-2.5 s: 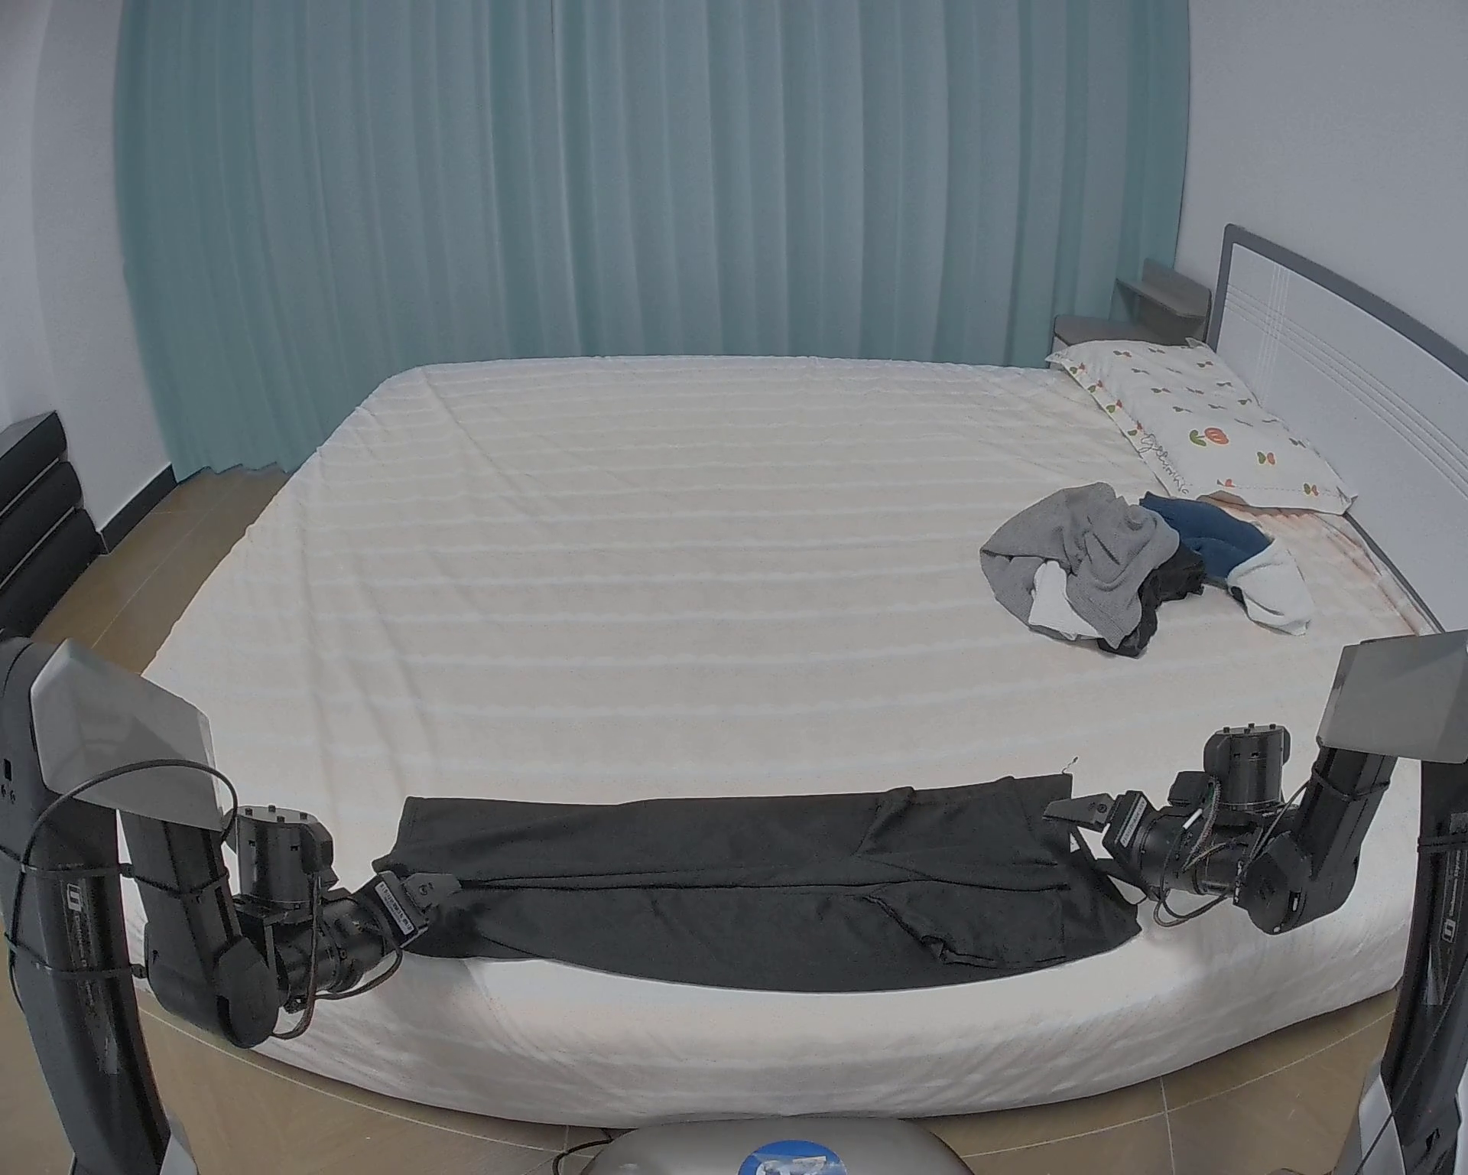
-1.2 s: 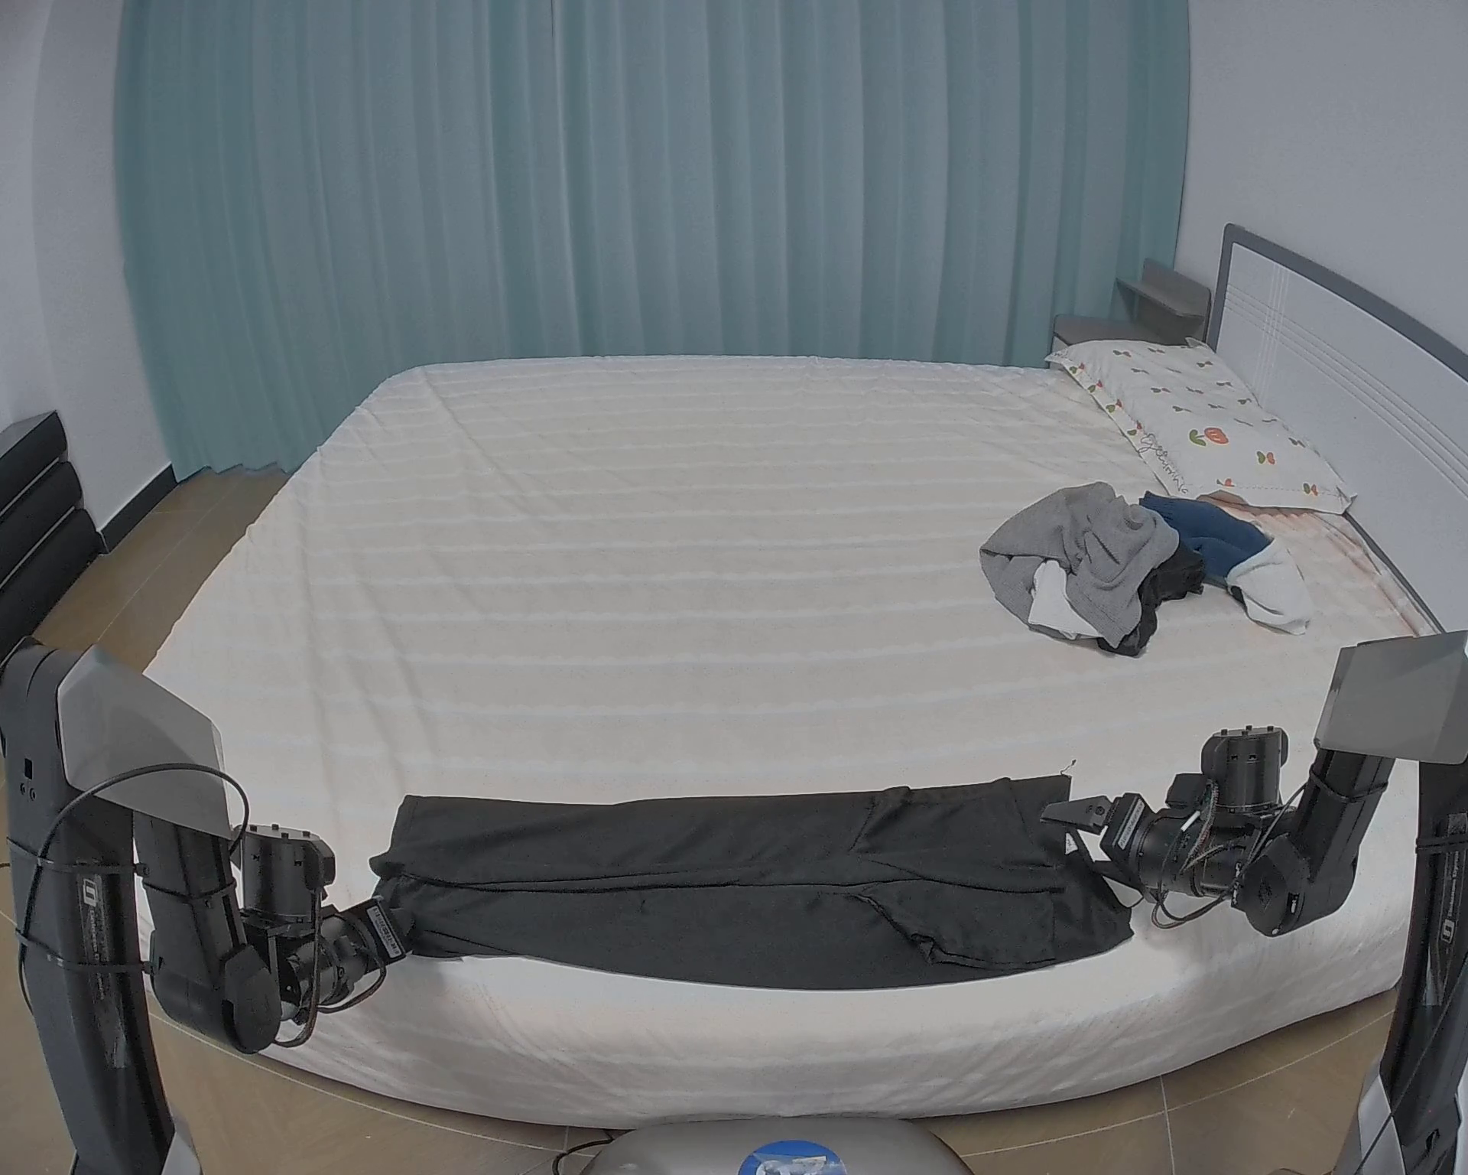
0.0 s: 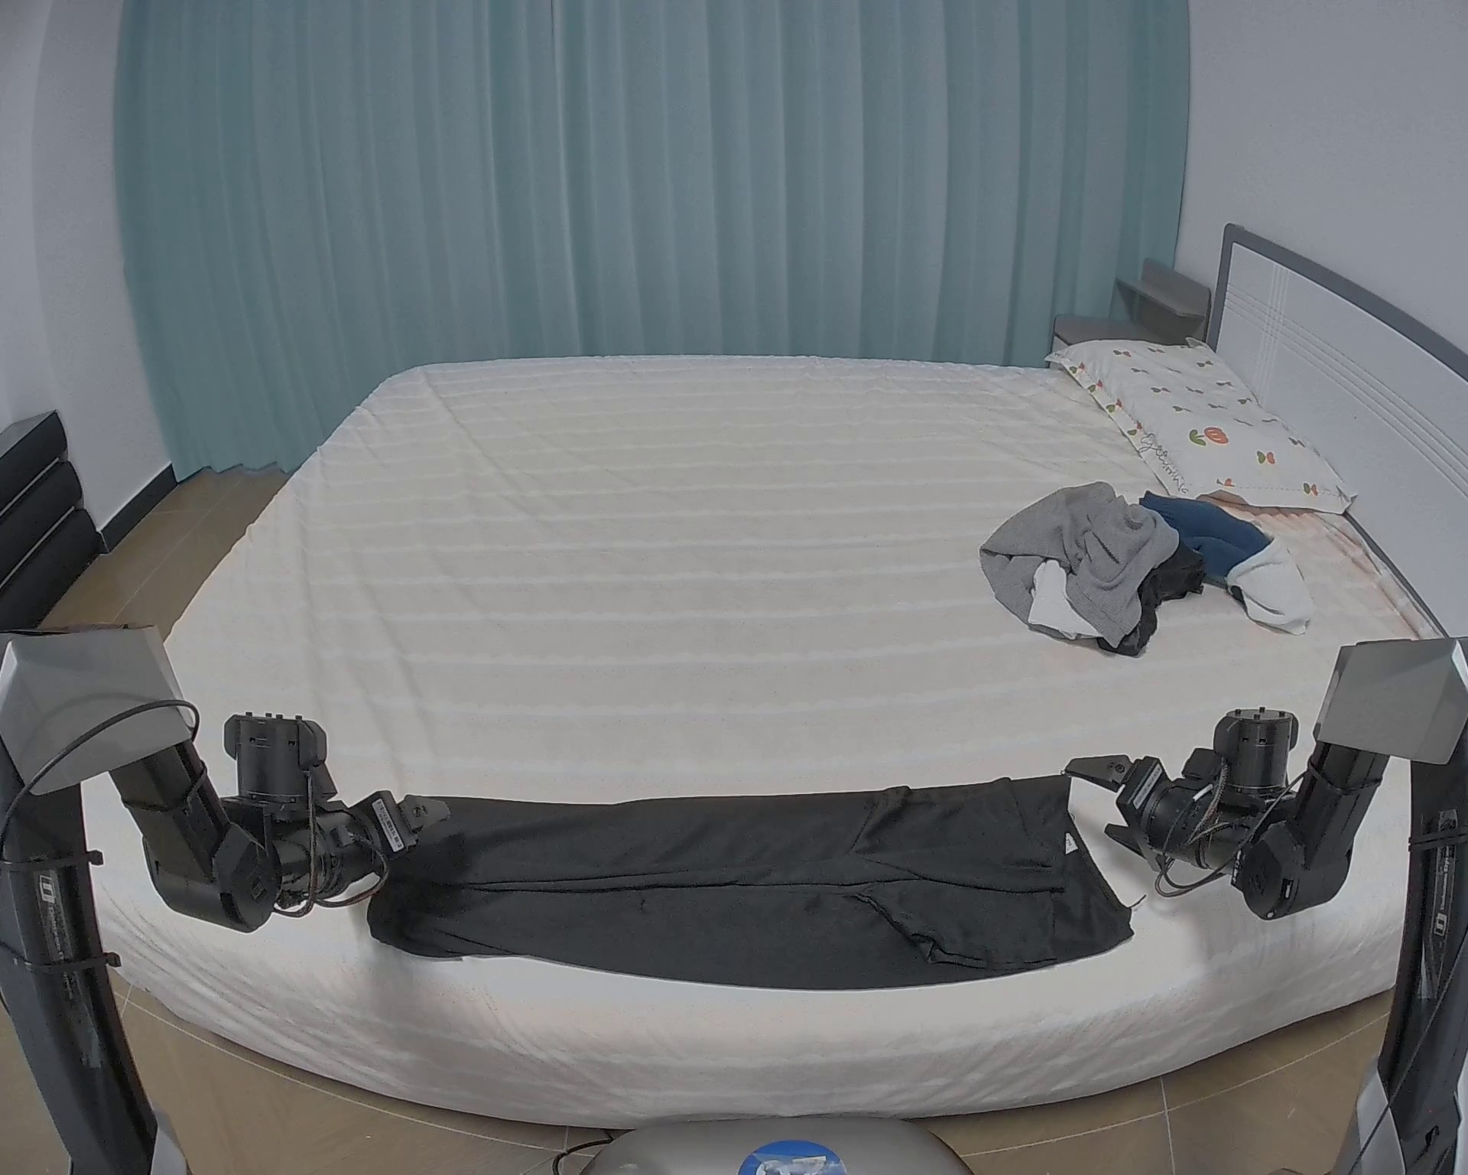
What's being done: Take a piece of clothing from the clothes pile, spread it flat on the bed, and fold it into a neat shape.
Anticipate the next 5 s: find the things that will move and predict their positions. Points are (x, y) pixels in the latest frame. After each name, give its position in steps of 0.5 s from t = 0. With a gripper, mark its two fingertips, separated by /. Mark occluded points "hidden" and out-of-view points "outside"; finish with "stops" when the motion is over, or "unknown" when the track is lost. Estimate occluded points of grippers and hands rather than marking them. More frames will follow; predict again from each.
black trousers: (771, 886) (771, 886) (773, 886) (766, 883) (756, 881) (752, 880) (752, 879) (751, 866) (748, 845) (732, 851) (695, 858)
robot's left gripper: (368, 850)/(442, 809) (389, 869)/(466, 837) (424, 861)/(436, 856) (407, 829)/(413, 826) (389, 812)/(395, 809) (390, 807)/(395, 803) (393, 802)/(398, 798) (394, 802)/(399, 798) (410, 770)/(415, 765) (464, 760)/(470, 755) (578, 747)/(586, 742)

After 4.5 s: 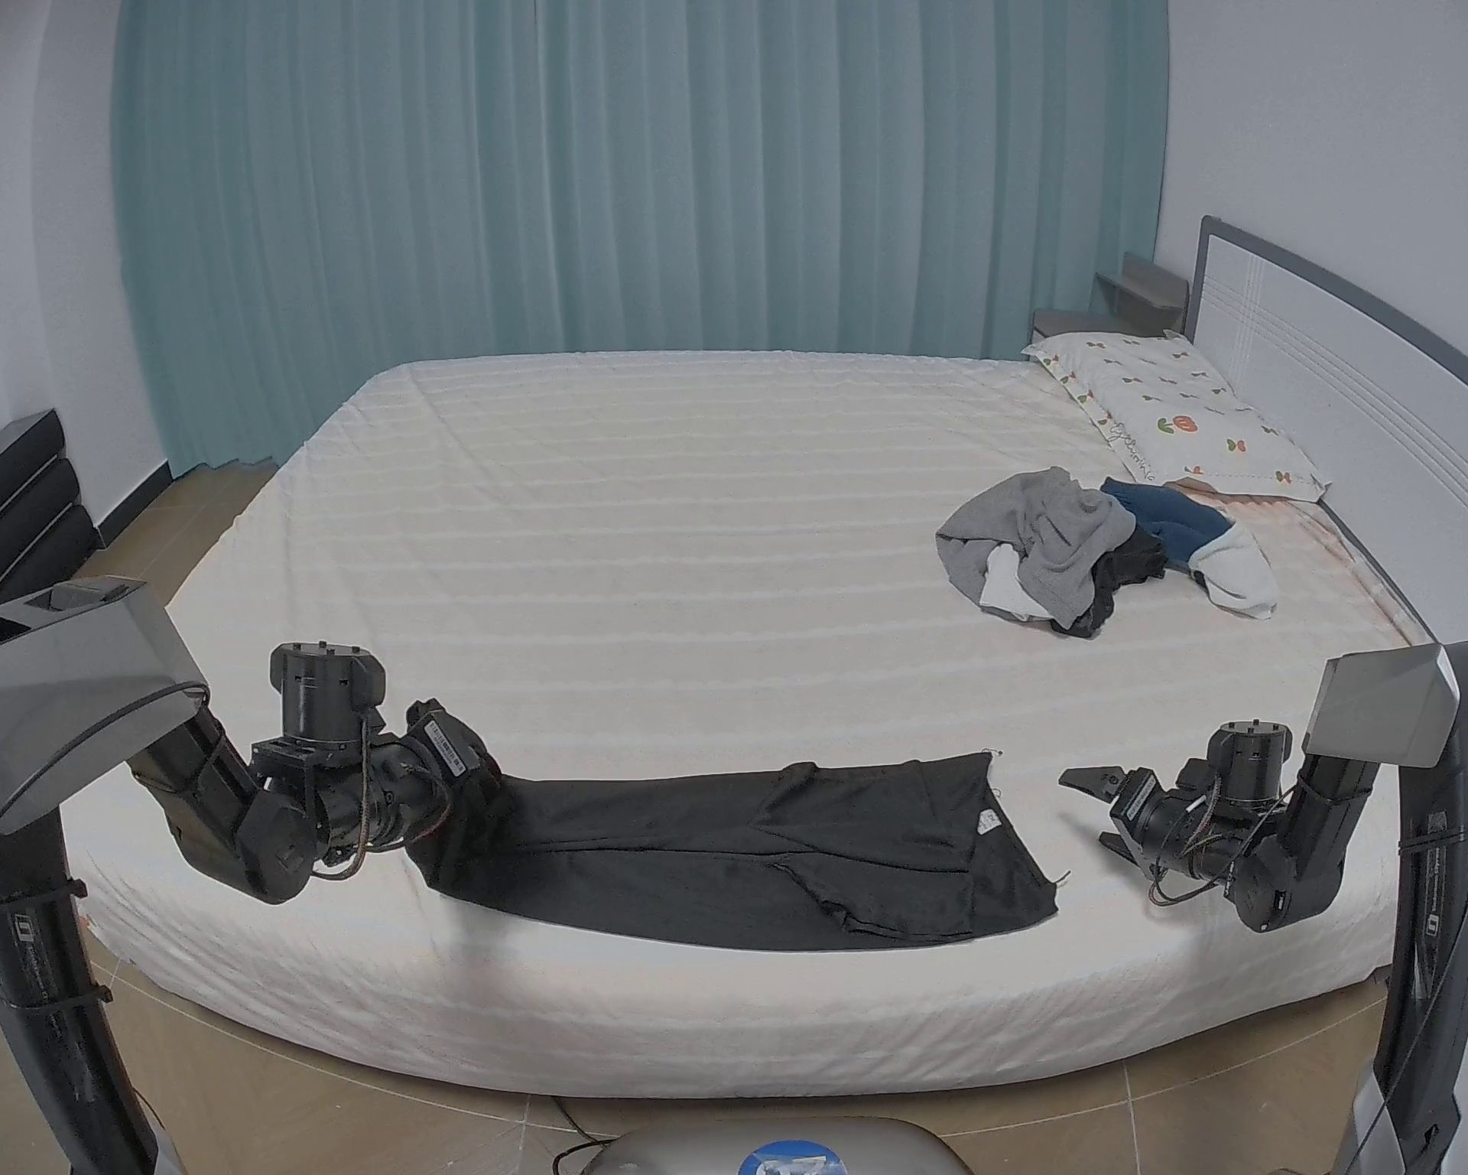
black trousers: (732, 851) (695, 858) (643, 862) (624, 876) (622, 879) (640, 879) (710, 878) (811, 877) (869, 880) stops
robot's left gripper: (464, 760)/(470, 755) (578, 747)/(586, 742) (678, 759)/(686, 754) (690, 807)/(779, 761) (630, 843)/(726, 781) (519, 833)/(572, 740) (473, 843)/(512, 749) (472, 860)/(512, 768) stops
robot's right gripper: (1071, 768)/(1108, 826) (1071, 770)/(1108, 828) (1071, 770)/(1108, 828) (1070, 770)/(1108, 828) (1070, 771)/(1108, 829) (1070, 771)/(1108, 830) (1052, 764)/(1091, 823) (962, 822)/(1013, 870) (953, 849)/(1009, 888) (984, 884)/(1005, 893) (1041, 894)/(1044, 895)

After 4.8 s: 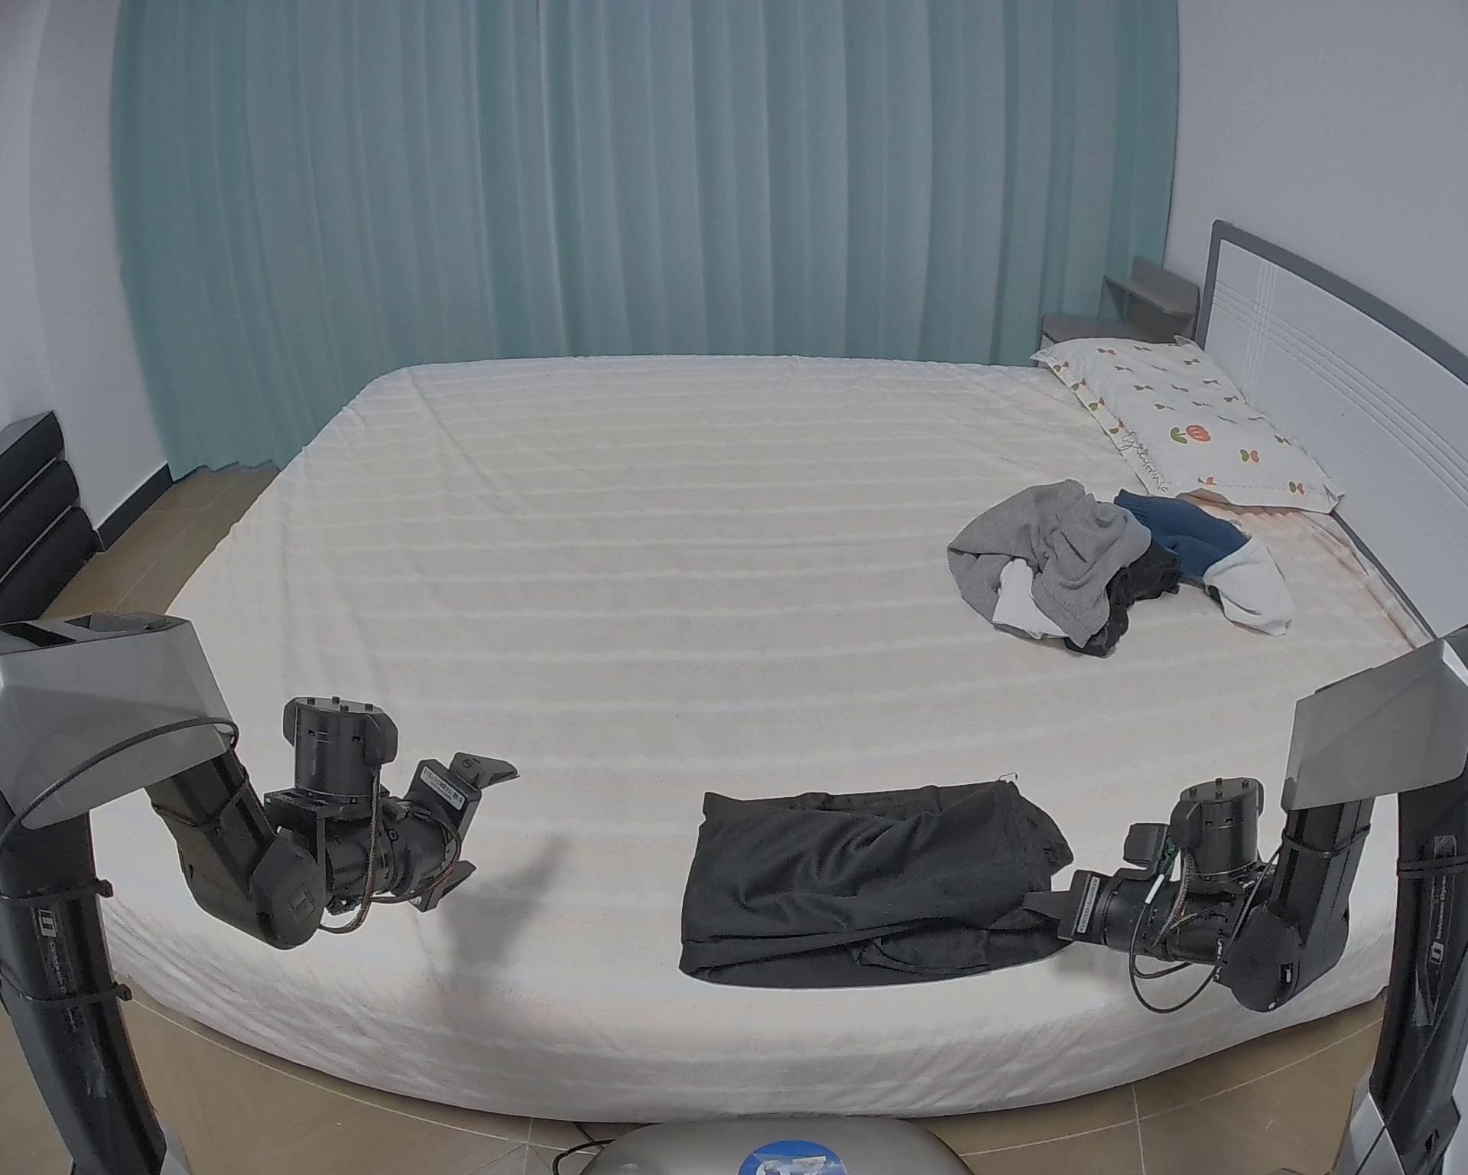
black trousers: (872, 886) (878, 886) (880, 886) (881, 886) (881, 886) (883, 884) (885, 882) (887, 883) (885, 873) (883, 859) (881, 851)
robot's right gripper: (1029, 889)/(1033, 890) (1062, 904)/(1066, 904) (1045, 891)/(1110, 888) (1012, 754)/(1063, 794) (980, 758)/(1029, 794) (1017, 771)/(1020, 773) (1034, 757)/(1037, 759) (1043, 761)/(1046, 763) (1029, 747)/(1071, 797) (1048, 803)/(1089, 841) (1024, 815)/(1068, 849)

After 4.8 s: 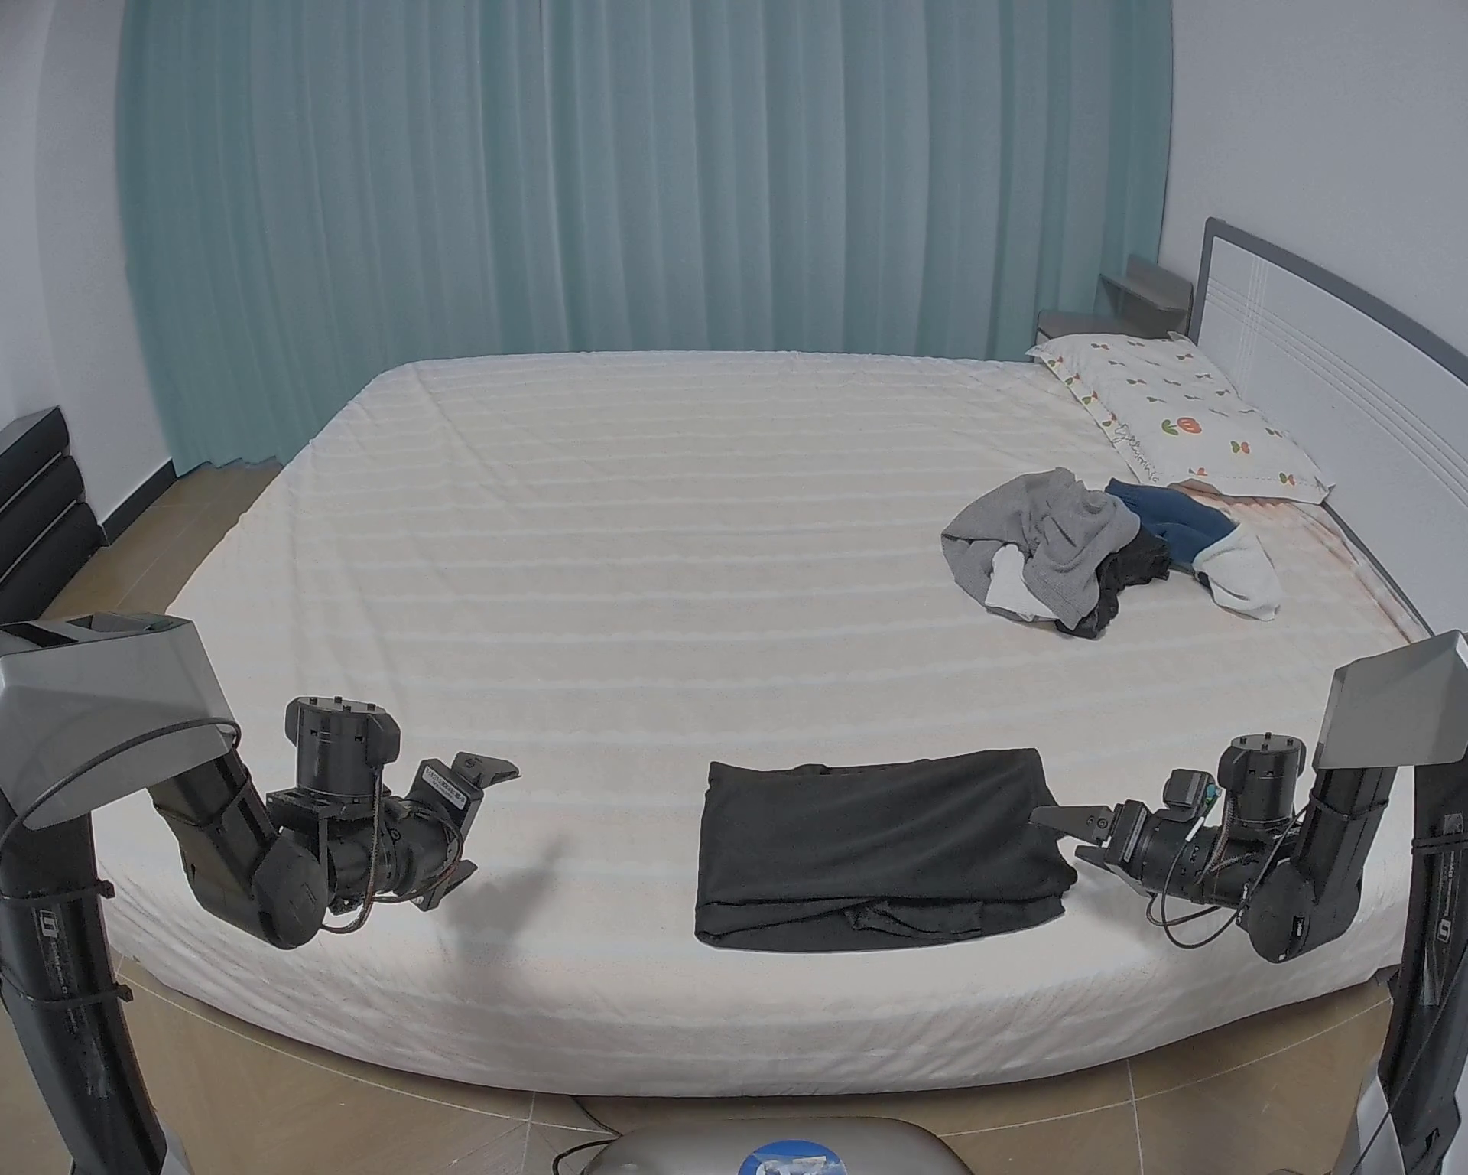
black trousers: (881, 851) (882, 851) (883, 851) (883, 851) (887, 879) (892, 917) (893, 922) (895, 920) (895, 920) (894, 918) (890, 895)
robot's right gripper: (1038, 805)/(1080, 841) (1038, 850)/(1052, 858) (1075, 852)/(1078, 853) (1063, 853)/(1102, 866) (1059, 763)/(1099, 803) (1024, 775)/(1069, 813) (1047, 797)/(1050, 799) (1057, 789)/(1059, 791) (1060, 792)/(1062, 794) (1041, 767)/(1079, 817) (1046, 749)/(1079, 804)

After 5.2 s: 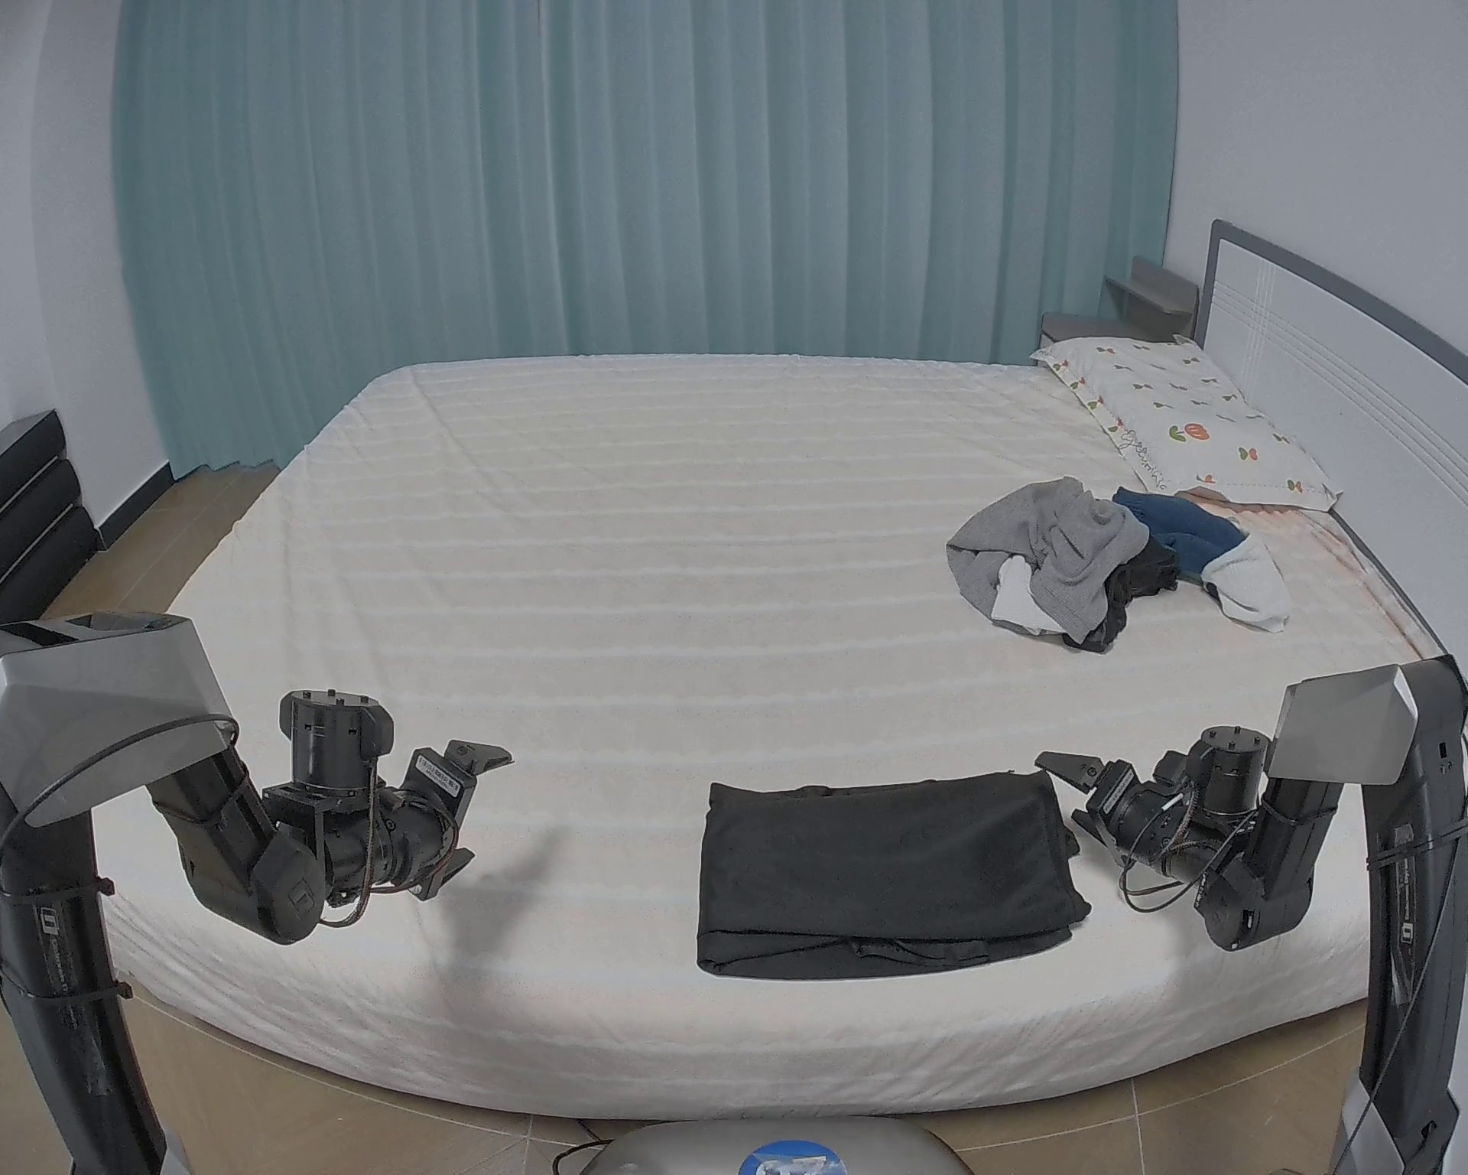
black trousers: (888, 874) (881, 868) (794, 872) (686, 874) (651, 888) stops
robot's left gripper: (470, 849)/(507, 756) (474, 847)/(511, 755) (494, 846)/(534, 755) (493, 846)/(542, 763) (472, 862)/(538, 798) (449, 855)/(515, 796) (453, 874)/(524, 830) (480, 861)/(493, 852) (476, 858)/(480, 854) stops

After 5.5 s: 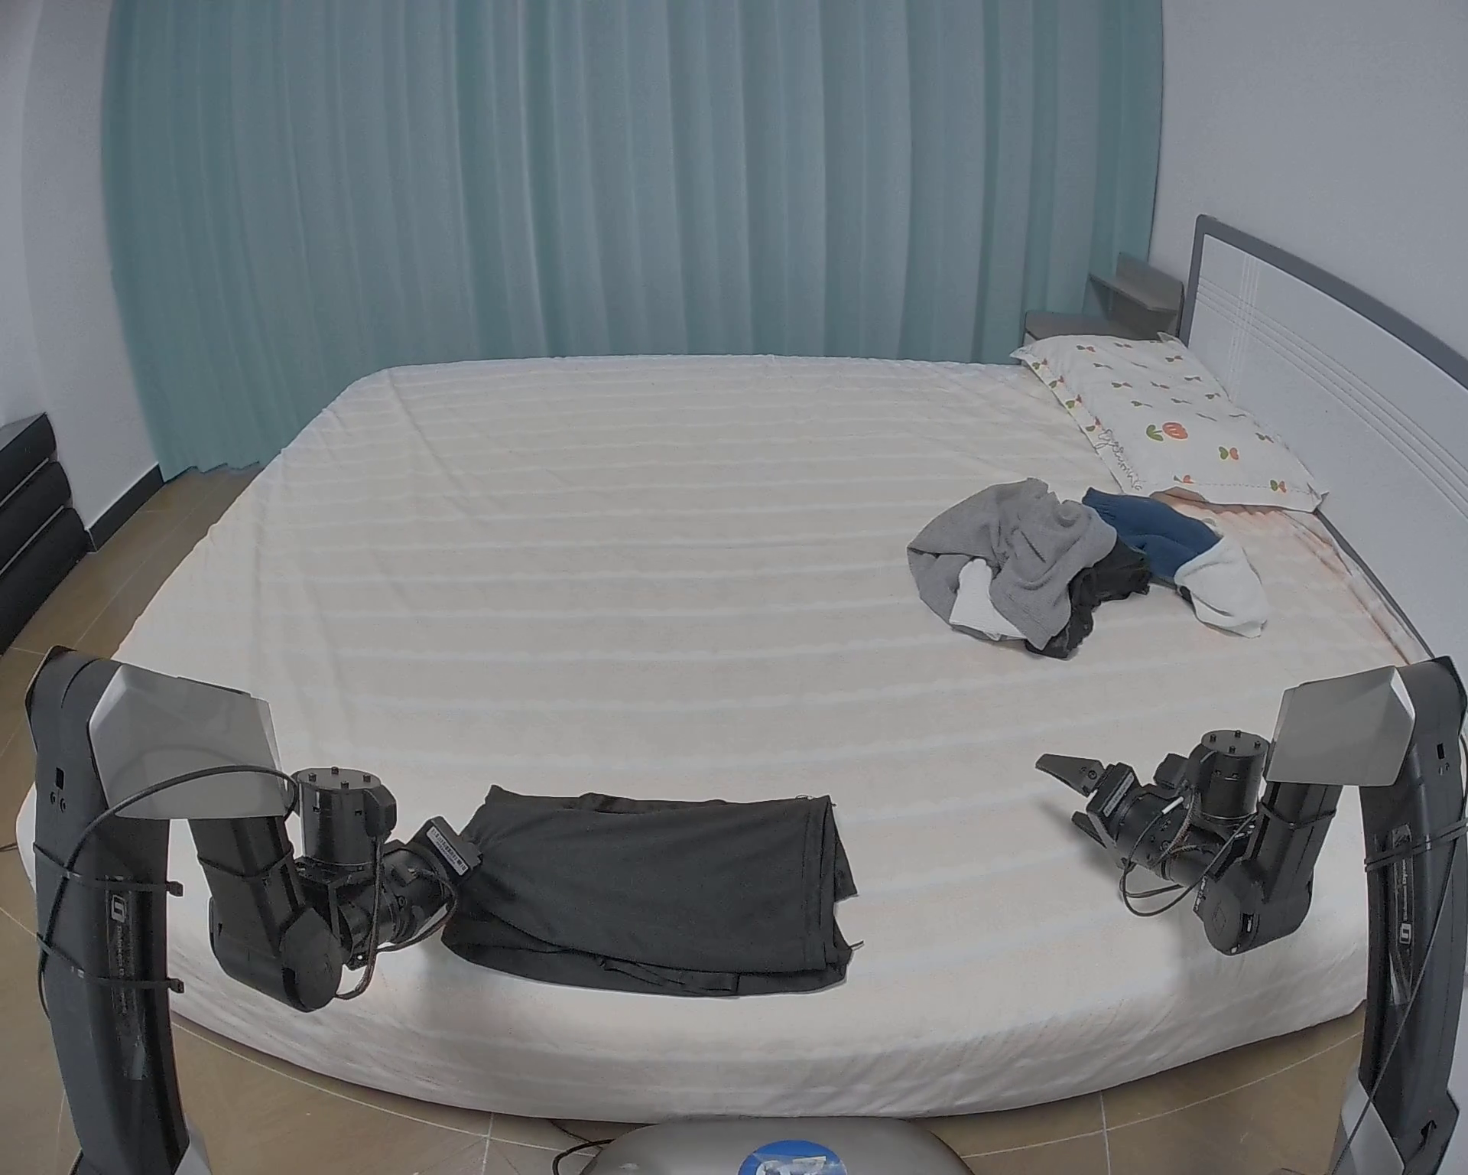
robot's left gripper: (467, 852)/(471, 848) (458, 847)/(462, 842) (458, 848)/(462, 843) (459, 853)/(464, 847) (432, 882)/(488, 820) (414, 866)/(464, 798) (367, 786)/(423, 713) (271, 655)/(354, 590) (127, 649)/(210, 593) outside/(64, 732) outside
robot's right gripper: (1045, 752)/(1078, 806) (1045, 752)/(1078, 806) (1045, 752)/(1078, 806) (1045, 752)/(1078, 807) (1046, 752)/(1079, 807) (1048, 752)/(1082, 808) (1129, 725)/(1179, 782) (1265, 659)/(1322, 702) (1351, 796)/(1401, 797) (1463, 942)/outside outside

